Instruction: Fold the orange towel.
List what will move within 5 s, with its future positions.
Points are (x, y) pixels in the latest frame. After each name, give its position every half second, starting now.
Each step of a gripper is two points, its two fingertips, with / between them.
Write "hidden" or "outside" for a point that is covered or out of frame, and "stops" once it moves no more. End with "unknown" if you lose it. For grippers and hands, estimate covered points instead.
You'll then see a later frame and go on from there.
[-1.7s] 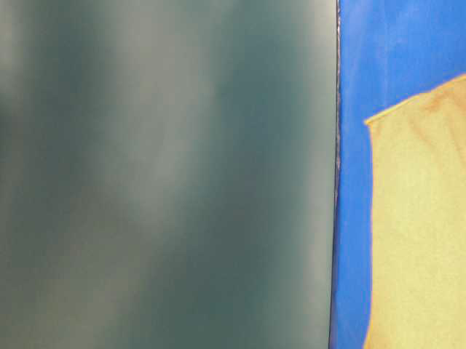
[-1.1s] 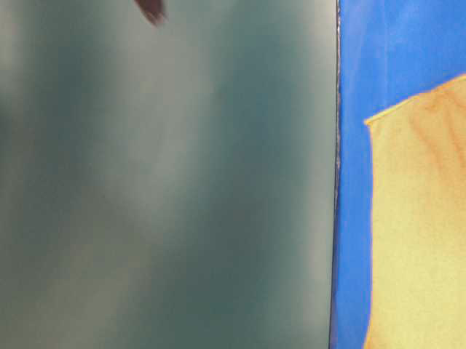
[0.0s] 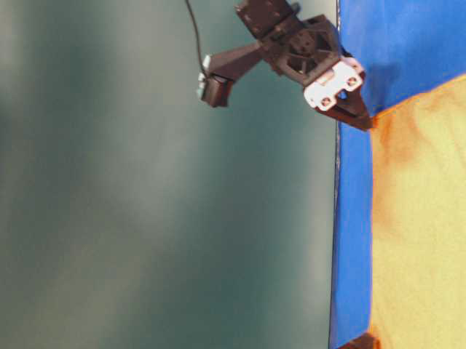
orange towel: (420, 224) (421, 224) (418, 224) (415, 223) (423, 223) (435, 224) (444, 217) (446, 214) stops
right gripper: (371, 129)/(367, 127) (375, 128)/(372, 126) (366, 129)/(365, 127) (354, 130)/(353, 127) (375, 121)/(375, 119) (402, 111)/(405, 108) (447, 93)/(450, 90) (462, 84)/(463, 84) (461, 79)/(457, 83) (430, 86)/(415, 90) (396, 101)/(397, 99)
left gripper: (376, 339)/(368, 334) (376, 339)/(372, 336) (369, 337)/(366, 335) (358, 338)/(355, 335) outside outside outside outside outside outside outside

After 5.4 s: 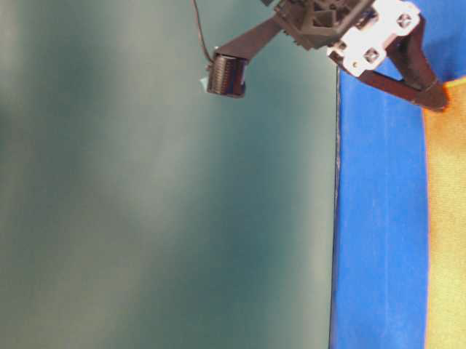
orange towel: (446, 212) (447, 214) (441, 211) (419, 211) (386, 213) (356, 214) (346, 192) (361, 111) (372, 61) (392, 58) (415, 117)
right gripper: (445, 109)/(435, 109) (437, 108)/(435, 105) (418, 108)/(417, 105) (377, 106)/(377, 103) (322, 102)/(323, 99) (275, 106)/(276, 103) (253, 140)/(255, 137) (245, 150)/(247, 147) (248, 114)/(250, 111) (266, 113)/(269, 110) (304, 155)/(306, 152)
left gripper: outside outside outside outside outside outside (279, 221)/(271, 216) (288, 67)/(280, 63) (300, 14)/(292, 11) (347, 45)/(338, 44) (437, 133)/(425, 129)

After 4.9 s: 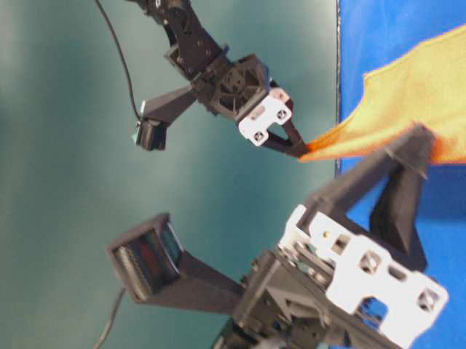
orange towel: (417, 113) (412, 131) (415, 136) (415, 136) (415, 136) (415, 136) (415, 136) (415, 136) (415, 137) (414, 140) (407, 141)
right gripper: (304, 156)/(307, 152) (301, 155)/(304, 152) (303, 160)/(305, 157) (252, 96)/(255, 94) (233, 43)/(237, 41) (236, 11)/(240, 9) (240, 28)/(244, 25) (324, 73)/(323, 70) (370, 88)/(368, 84) (370, 89)/(370, 86) (357, 91)/(357, 89)
left gripper: (428, 130)/(420, 126) (465, 142)/(441, 140) (449, 128)/(405, 130) (301, 226)/(281, 223) (230, 296)/(220, 292) (215, 325)/(208, 322) (226, 273)/(218, 269) (314, 205)/(308, 201) (366, 184)/(361, 180) (368, 187)/(365, 184) (359, 192)/(356, 189)

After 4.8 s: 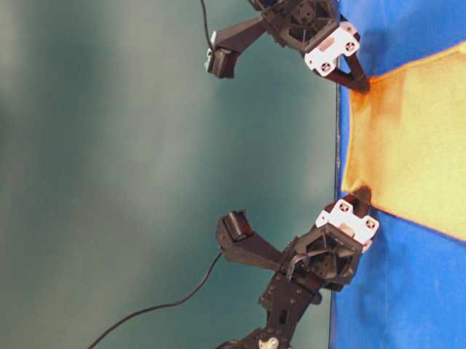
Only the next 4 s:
orange towel: (412, 141) (400, 142) (392, 142) (405, 138) (421, 138) (434, 138) (434, 142) stops
right gripper: (368, 92)/(367, 89) (341, 91)/(341, 88) (327, 84)/(329, 81) (361, 69)/(364, 65) (400, 66)/(399, 65) (420, 59)/(413, 62) (343, 37)/(330, 47) outside outside
left gripper: (369, 190)/(366, 187) (344, 196)/(341, 193) (334, 205)/(330, 202) (376, 212)/(370, 209) (419, 217)/(399, 217) (439, 223)/(408, 225) (345, 249)/(316, 240) (251, 343)/(242, 338) outside

